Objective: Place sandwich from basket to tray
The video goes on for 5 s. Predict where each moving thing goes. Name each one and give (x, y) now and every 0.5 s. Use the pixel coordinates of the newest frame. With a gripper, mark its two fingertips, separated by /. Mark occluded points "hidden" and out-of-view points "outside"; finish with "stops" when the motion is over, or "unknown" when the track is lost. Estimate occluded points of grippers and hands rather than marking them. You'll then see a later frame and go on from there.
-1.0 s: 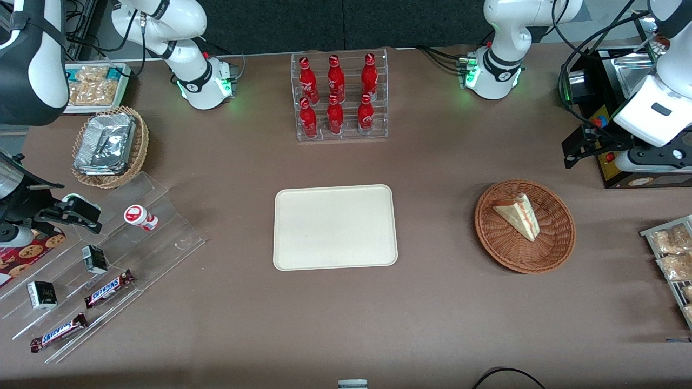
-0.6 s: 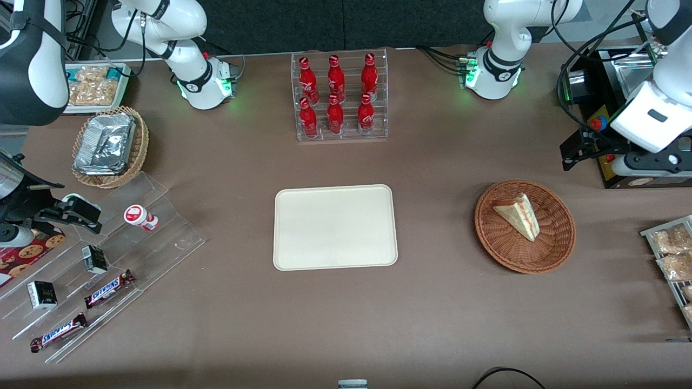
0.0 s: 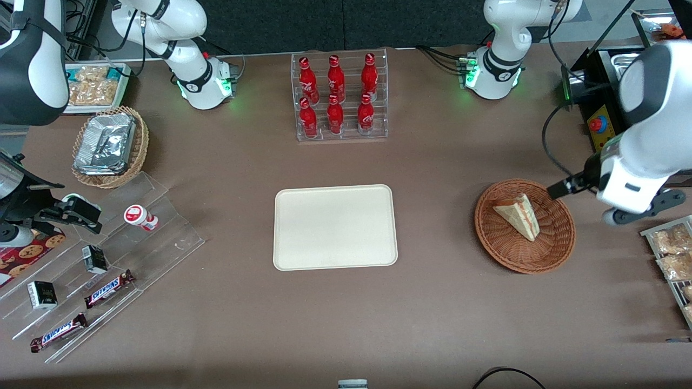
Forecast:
triangular sandwich: (519, 216) (519, 216) (519, 217) (519, 217) (519, 218) (514, 220) (491, 217) (451, 217) (402, 219) (354, 220) (337, 228)
gripper: (552, 195)/(589, 181) (535, 215)/(561, 197) (523, 215)/(544, 196) (514, 223)/(532, 203) (510, 223)/(523, 208) (515, 219)/(519, 215) (502, 214)/(507, 211) (430, 198)/(436, 196) (378, 198)/(383, 196) (348, 209)/(354, 208) (336, 220)/(342, 220)

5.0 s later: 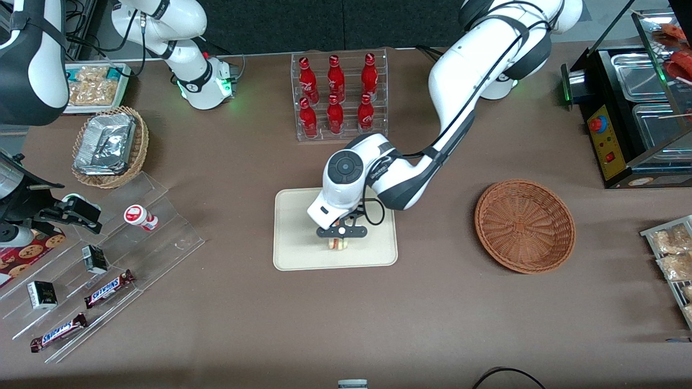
gripper: (337, 220)/(342, 220) (333, 222)/(339, 222) (326, 223)/(348, 223) (325, 232)/(355, 230) (384, 231)/(418, 230) (465, 207)/(500, 205) (535, 172)/(575, 168) (572, 166)/(616, 166) (554, 165)/(601, 165) (561, 166)/(607, 165) (563, 166)/(609, 165)

